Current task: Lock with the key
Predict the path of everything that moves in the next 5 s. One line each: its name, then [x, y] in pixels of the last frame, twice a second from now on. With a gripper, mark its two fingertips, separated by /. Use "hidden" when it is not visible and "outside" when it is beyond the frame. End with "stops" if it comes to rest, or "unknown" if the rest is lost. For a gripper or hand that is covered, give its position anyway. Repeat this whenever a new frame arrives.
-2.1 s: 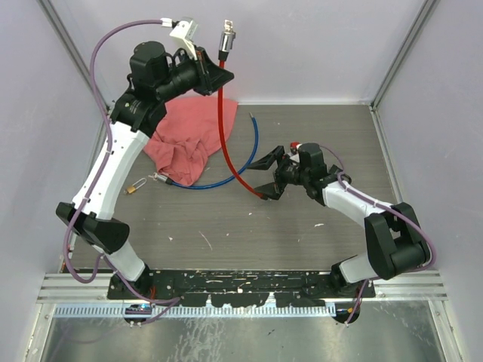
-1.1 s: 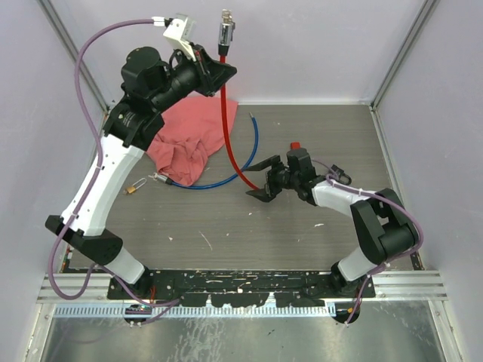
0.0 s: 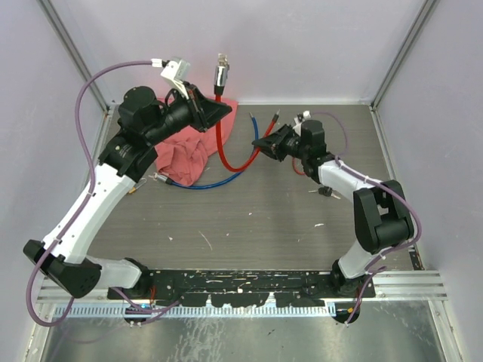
red cable lock: [237, 127] [244, 157] [248, 168] [250, 173] [252, 173] stops
silver key: [223, 59] [231, 113] [232, 127] [236, 127] [239, 128] [240, 129] [237, 129] [235, 129] [236, 129] [237, 131] [237, 133]
robot's left gripper: [229, 107]/[231, 107] [231, 163]/[232, 164] [227, 162]/[228, 162] [236, 166]/[237, 166] [238, 167]/[238, 167] [241, 169]/[242, 170] [238, 170]/[239, 170] [235, 170]/[236, 170] [236, 169]/[236, 169] [239, 172]/[240, 172] [239, 173]/[240, 173]
robot's right gripper: [253, 144]/[254, 146] [260, 155]/[262, 153] [266, 162]/[268, 160] [263, 171]/[265, 168] [265, 168]/[267, 165] stops

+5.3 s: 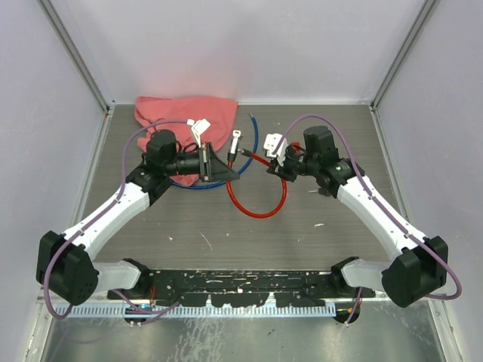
red cable lock: [254, 176] [258, 179] [259, 179] [260, 182] [260, 183] [254, 187] [246, 192] [239, 196] [234, 198] [231, 200] [229, 200]
silver key: [237, 134] [233, 138] [232, 141] [231, 144] [233, 147] hidden hidden hidden hidden [241, 142] [241, 142]
robot's left gripper: [238, 176]/[239, 176] [238, 182]/[239, 182] [238, 185]/[238, 185] [236, 188]/[237, 188] [234, 190]/[235, 190] [229, 191]/[230, 192] [222, 190]/[224, 192] [206, 176]/[208, 177] [213, 167]/[215, 169] stops
robot's right gripper: [268, 170]/[269, 166] [271, 168]/[272, 164] [273, 166]/[274, 162] [273, 162]/[273, 159] [273, 169]/[274, 165] [274, 167]/[274, 163] [271, 182]/[272, 179] [258, 201]/[258, 199] [251, 209]/[251, 208] [248, 211]/[248, 210] [246, 211]/[246, 210]

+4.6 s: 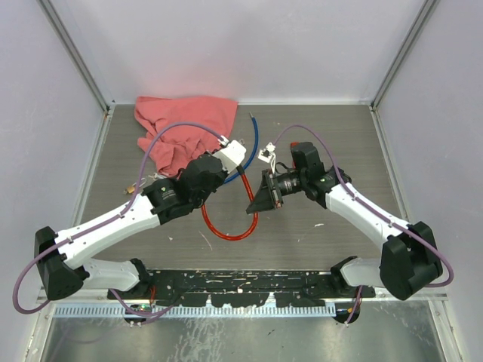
silver key: [241, 142] [241, 143] [241, 144] [241, 145] [241, 145] [241, 146] [241, 147] [240, 149] [239, 152] [242, 155] [248, 161]
robot's left gripper: [214, 163]/[216, 165] [215, 164]/[217, 166] [215, 166]/[217, 168] [216, 167]/[218, 168] [216, 167]/[218, 169] [216, 169]/[218, 171] [215, 170]/[217, 171] [211, 170]/[213, 171] [211, 172]/[213, 174] [214, 174]/[215, 176] [222, 182]/[223, 184]

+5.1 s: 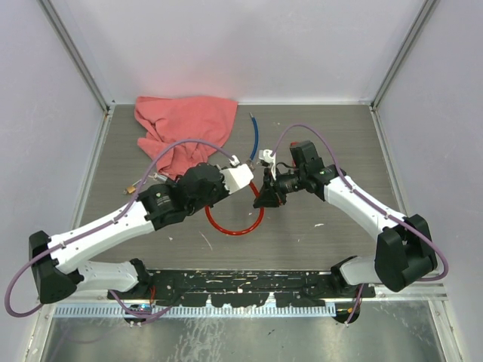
red cable lock: [235, 201] [236, 195] [238, 189] [241, 186] [244, 189] [246, 192] stops
silver key: [249, 163] [255, 163] [260, 163] [265, 165] [268, 172] [272, 178] [276, 183] stops
robot's left gripper: [223, 183]/[224, 185] [228, 176]/[229, 178] [231, 174]/[232, 176] [232, 167]/[233, 169] [236, 172]/[236, 173] [238, 176]/[239, 177] [244, 178]/[244, 179] stops
robot's right gripper: [253, 205]/[254, 202] [256, 197]/[257, 195] [256, 199]/[257, 196] [255, 186]/[256, 183] [259, 188]/[260, 185] [261, 190]/[262, 185] [262, 195]/[263, 188] [273, 195]/[276, 183] [298, 194]/[301, 183] [301, 163]/[303, 152] [284, 178]/[286, 172]

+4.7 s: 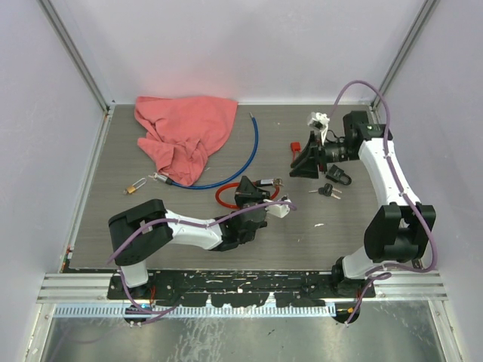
robot's right gripper: [290, 174]/[291, 166] [280, 178]/[282, 172] [277, 179]/[279, 175] [278, 181]/[279, 178] [279, 180]/[279, 179] [281, 179]/[281, 178] [279, 180]/[279, 180] [282, 177]/[280, 169] [291, 170]/[292, 159] [281, 178]/[285, 180] [281, 178]/[287, 184]

